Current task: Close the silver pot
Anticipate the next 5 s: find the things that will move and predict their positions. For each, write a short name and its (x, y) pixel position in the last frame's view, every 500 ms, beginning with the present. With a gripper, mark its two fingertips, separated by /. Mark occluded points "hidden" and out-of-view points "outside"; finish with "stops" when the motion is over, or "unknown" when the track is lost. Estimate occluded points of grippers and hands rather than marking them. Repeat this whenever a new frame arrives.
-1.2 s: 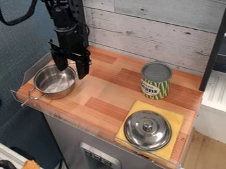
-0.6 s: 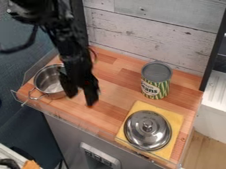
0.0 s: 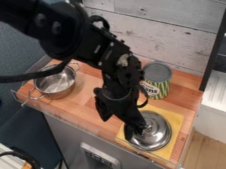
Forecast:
silver pot lid: (148, 130) (148, 130) (148, 131) (147, 128) (145, 123) (145, 132) (145, 132) (145, 132) (136, 113) (104, 90) (64, 75)
black robot gripper: (105, 120)/(128, 139) (124, 121)/(147, 138) (136, 125)/(155, 136) (141, 120)/(156, 128) (141, 110)/(152, 117) (139, 105)/(155, 115) (139, 115)/(152, 123) (139, 125)/(149, 131) (131, 108)/(141, 115) (98, 86)/(109, 92) (58, 71)/(69, 76)

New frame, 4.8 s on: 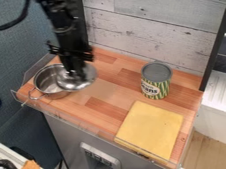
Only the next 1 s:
silver pot lid: (76, 77) (52, 74) (48, 73)
black robot gripper: (70, 73)/(81, 78) (45, 70)/(56, 74) (43, 70)/(53, 74)

